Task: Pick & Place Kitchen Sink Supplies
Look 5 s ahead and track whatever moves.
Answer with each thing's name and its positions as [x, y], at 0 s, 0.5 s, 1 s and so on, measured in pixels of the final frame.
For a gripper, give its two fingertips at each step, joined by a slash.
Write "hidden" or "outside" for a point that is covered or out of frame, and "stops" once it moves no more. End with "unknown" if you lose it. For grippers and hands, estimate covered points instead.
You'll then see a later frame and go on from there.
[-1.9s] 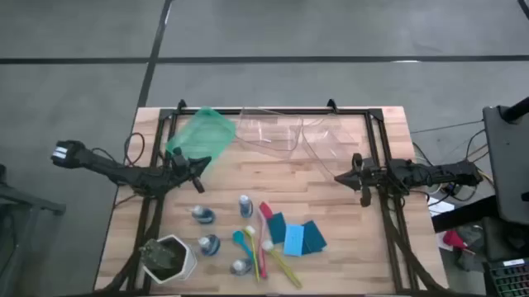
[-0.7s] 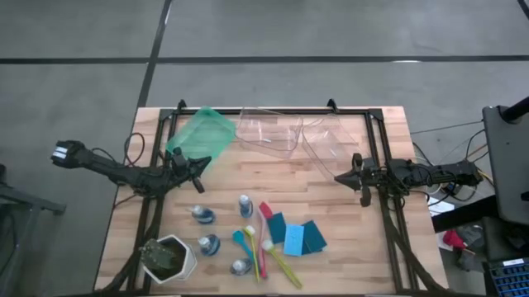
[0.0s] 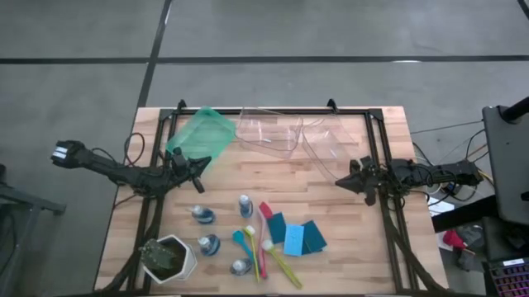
clear plastic bin: [334, 148] [345, 153] [350, 154] stops
robot's right gripper: [335, 184]/[335, 184] [331, 193]/[330, 192] [329, 196]/[328, 192] [324, 230]/[325, 226] [320, 241]/[322, 237] [322, 242]/[324, 238] [319, 240]/[320, 240] [318, 239]/[318, 239] [314, 258]/[314, 255] [316, 259]/[317, 250] [320, 251]/[323, 242]

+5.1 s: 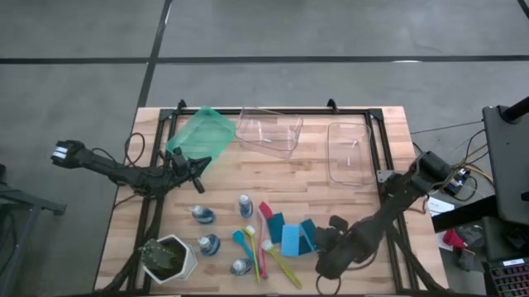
dark teal sponge: [311, 234] [311, 234] [309, 233] [309, 233] [308, 232] [312, 228] [322, 213] [330, 191] [338, 169] [350, 148] [356, 149]
robot's right gripper: [318, 252]/[320, 243] [313, 249]/[316, 239] [313, 255]/[316, 243] [312, 250]/[314, 238] [313, 245]/[314, 237] [317, 237]/[317, 237] [325, 223]/[326, 223] [325, 211]/[325, 211] [326, 186]/[326, 186] [351, 156]/[351, 156] [358, 157]/[358, 157]

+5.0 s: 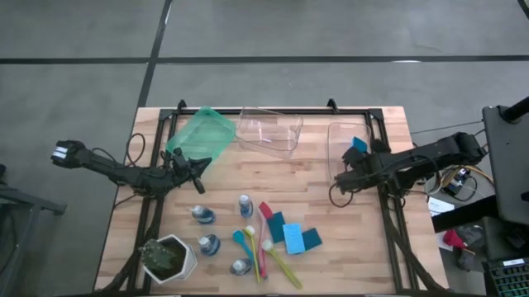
dark teal sponge: [356, 149] [351, 152] [346, 160] [342, 164] stops
light blue sponge: [293, 238] [293, 238] [293, 238] [293, 238] [293, 238] [293, 238] [293, 238] [294, 237] [295, 231] [303, 219] [320, 198]
robot's right gripper: [358, 157]/[358, 157] [353, 159]/[353, 159] [350, 161]/[354, 157] [322, 185]/[325, 178] [310, 238]/[309, 229] [300, 258]/[298, 246] [296, 258]/[295, 249] [295, 251]/[295, 246] [296, 246]/[296, 246] [298, 235]/[298, 235] [315, 211]/[315, 211]

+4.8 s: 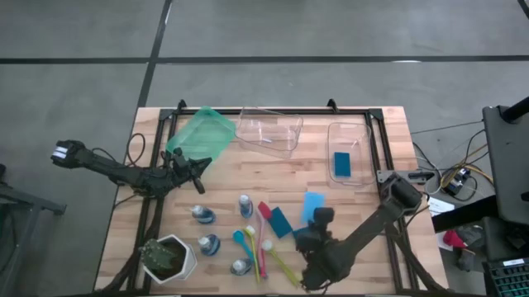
light blue sponge: [312, 209] [332, 182] [355, 153] [354, 147] hidden [342, 154] [340, 153] hidden hidden hidden [338, 163]
robot's right gripper: [309, 221]/[309, 221] [326, 194]/[326, 194] [348, 160]/[348, 160] [345, 150]/[345, 150] [341, 154]/[341, 154] [343, 162]/[343, 162] [338, 160]/[338, 160] [336, 160]/[336, 160] [335, 163]/[335, 163] [333, 164]/[333, 164] [328, 164]/[333, 160]

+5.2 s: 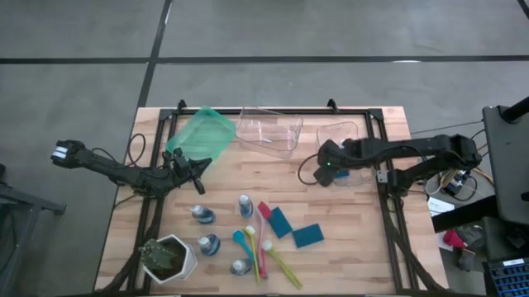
dark teal sponge: [308, 236] [308, 236] [308, 236] [308, 236] [308, 236] [309, 229] [310, 218] [322, 194] [337, 166] [342, 154] [342, 150]
robot's right gripper: [324, 166]/[328, 161] [320, 194]/[321, 189] [314, 244]/[313, 240] [310, 249]/[308, 242] [309, 244]/[307, 238] [310, 237]/[310, 237] [312, 227]/[312, 227] [325, 200]/[325, 200] [340, 169]/[340, 169] [343, 160]/[343, 160] [341, 155]/[341, 155]

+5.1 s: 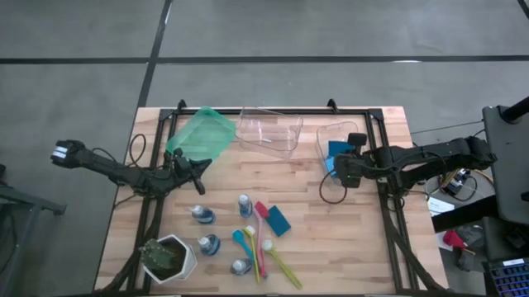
dark teal sponge: [341, 149] [341, 154] [340, 158] [340, 161] stops
robot's right gripper: [341, 155]/[341, 155] [340, 158]/[340, 158] [340, 162]/[340, 162] [340, 163]/[340, 163] [339, 165]/[339, 159] [331, 168]/[332, 162] [312, 199]/[311, 193] [294, 227]/[291, 216] [287, 239]/[283, 229] [285, 232]/[282, 223] [285, 229]/[284, 226]

